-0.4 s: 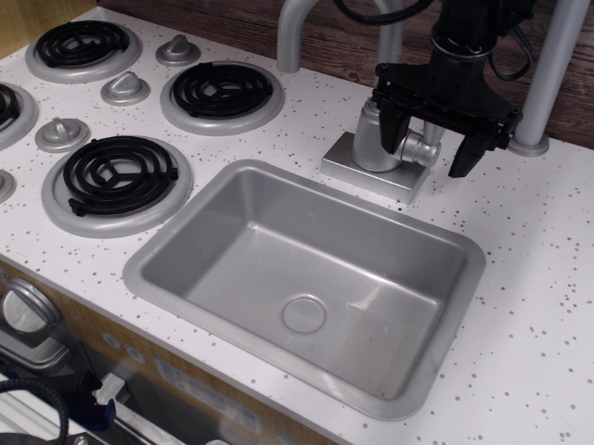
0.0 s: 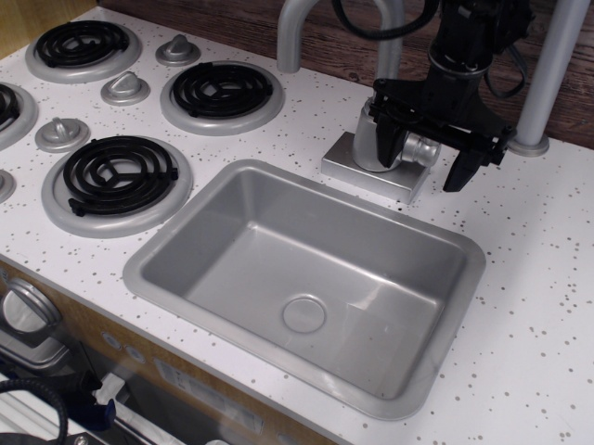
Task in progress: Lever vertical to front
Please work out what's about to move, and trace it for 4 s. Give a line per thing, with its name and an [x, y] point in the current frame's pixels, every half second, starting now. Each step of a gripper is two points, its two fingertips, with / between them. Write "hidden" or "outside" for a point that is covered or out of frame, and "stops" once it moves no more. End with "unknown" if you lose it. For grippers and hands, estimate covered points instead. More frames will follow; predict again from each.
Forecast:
silver faucet lever: [438, 117] [438, 117] [439, 117] [439, 117] [432, 132] [422, 150] [416, 164] [416, 169] [415, 175]
black robot gripper: [387, 166]/[448, 190] [397, 151]/[450, 172] [407, 135]/[452, 154] [417, 120]/[454, 136] [410, 138]/[444, 152] [398, 164]/[430, 176] [389, 182]/[424, 195] [382, 189]/[430, 206] [375, 196]/[436, 217]

